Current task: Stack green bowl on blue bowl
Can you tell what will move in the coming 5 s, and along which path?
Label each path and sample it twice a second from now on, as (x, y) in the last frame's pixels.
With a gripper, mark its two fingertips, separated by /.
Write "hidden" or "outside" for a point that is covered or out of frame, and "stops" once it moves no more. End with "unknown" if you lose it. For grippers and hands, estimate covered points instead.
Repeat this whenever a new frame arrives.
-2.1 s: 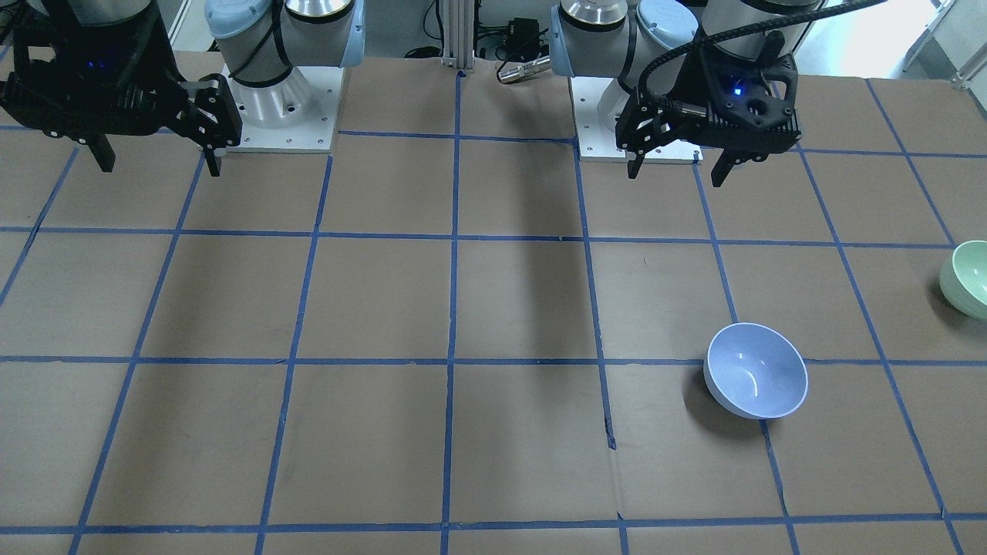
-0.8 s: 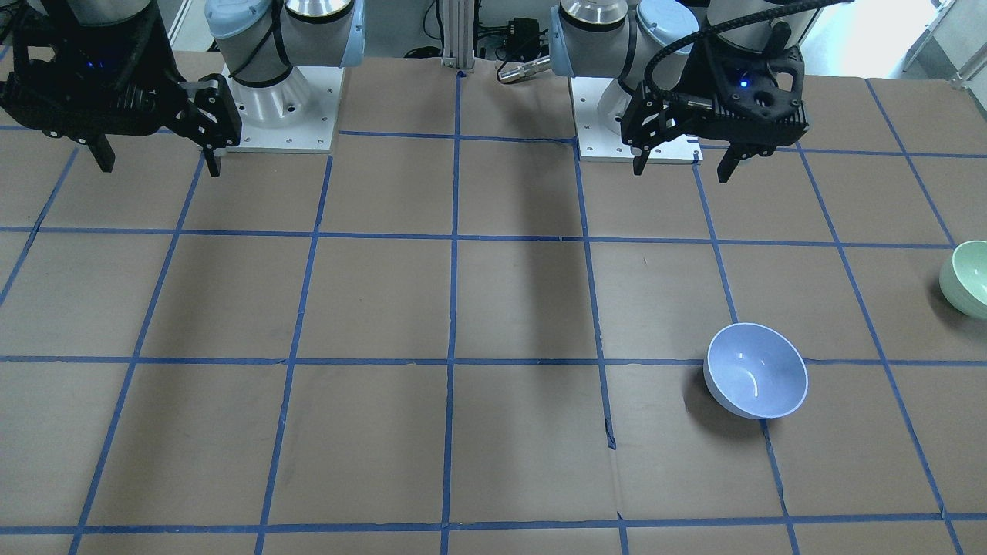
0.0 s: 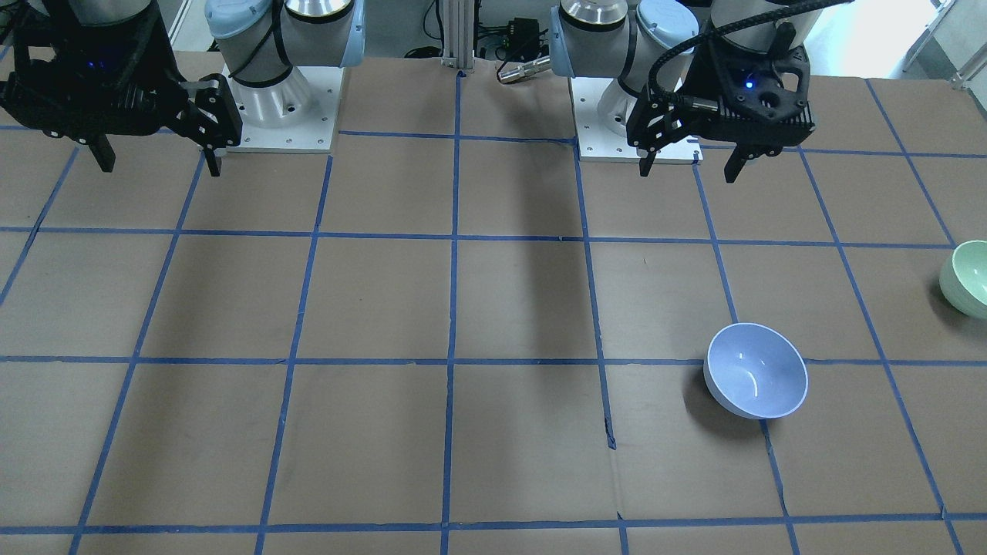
robot's left gripper: (729, 181)/(652, 175) (809, 192)/(731, 184) (893, 194)/(816, 177) (965, 190)/(897, 164) outside/(935, 160) outside/(949, 174) outside/(962, 195) outside/(951, 214) (976, 255)/(943, 218) (972, 261)/(941, 224) (965, 261)/(945, 237)

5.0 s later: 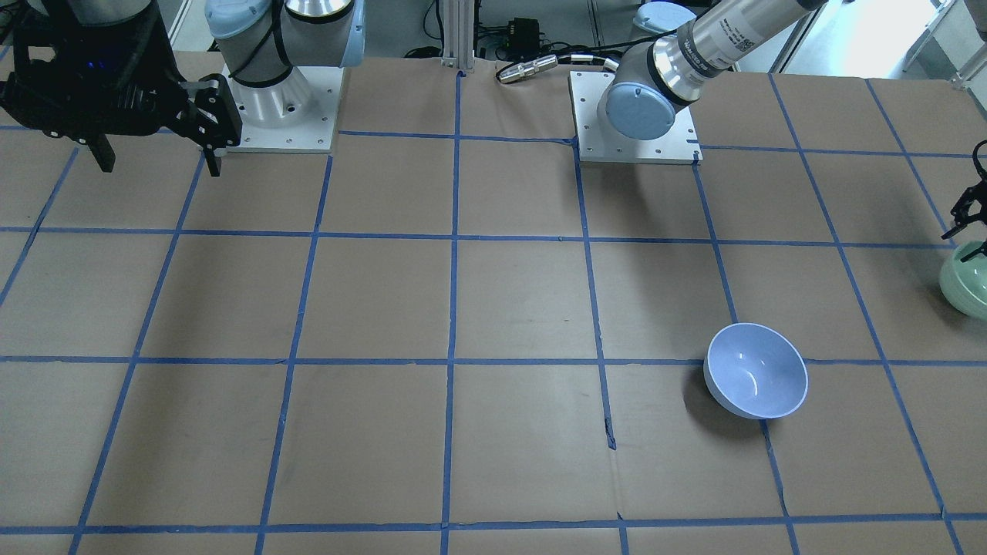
green bowl: (982, 279) (983, 278) (984, 276) (984, 276) (985, 276) (978, 293) (966, 322) (954, 351) (902, 348) (841, 339) (783, 330)
robot's left gripper: (965, 261)/(944, 236) (959, 255)/(952, 247) (957, 252)/(955, 250) (957, 252)/(955, 250) (957, 252)/(955, 250) (968, 251)/(967, 249) (985, 258)/(985, 256) (953, 296)/(951, 293) (837, 321)/(835, 318) (764, 295)/(762, 292) (754, 286)/(752, 283)

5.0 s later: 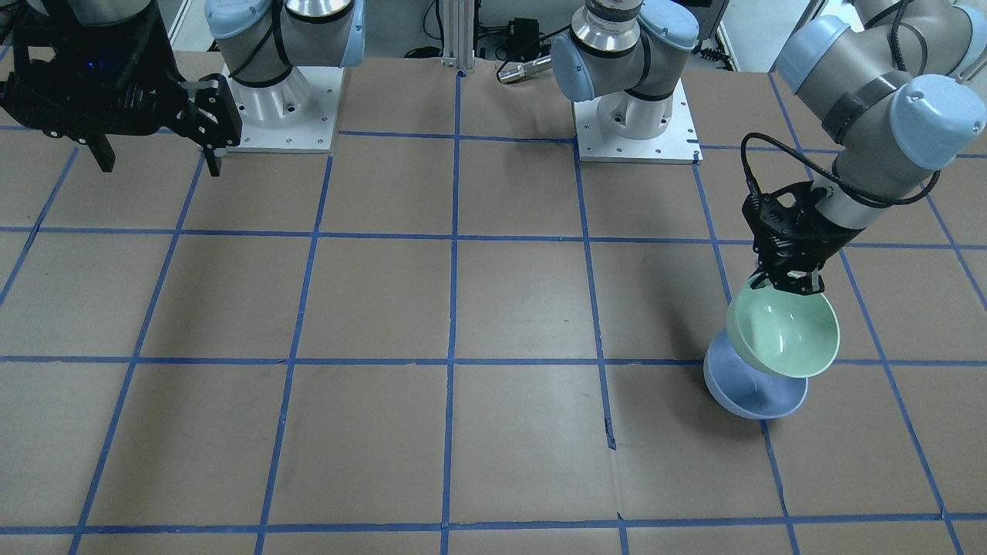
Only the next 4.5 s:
green bowl: (783, 330) (776, 335) (768, 341) (765, 355) (763, 364) stops
robot's left gripper: (754, 286)/(752, 283) (757, 294)/(756, 291) (750, 294)/(749, 291) (753, 304)/(747, 291) (779, 319)/(757, 277) (815, 296)/(773, 244) (823, 248)/(759, 207) (792, 227)/(718, 204) (761, 210)/(686, 204) (743, 198)/(670, 202)

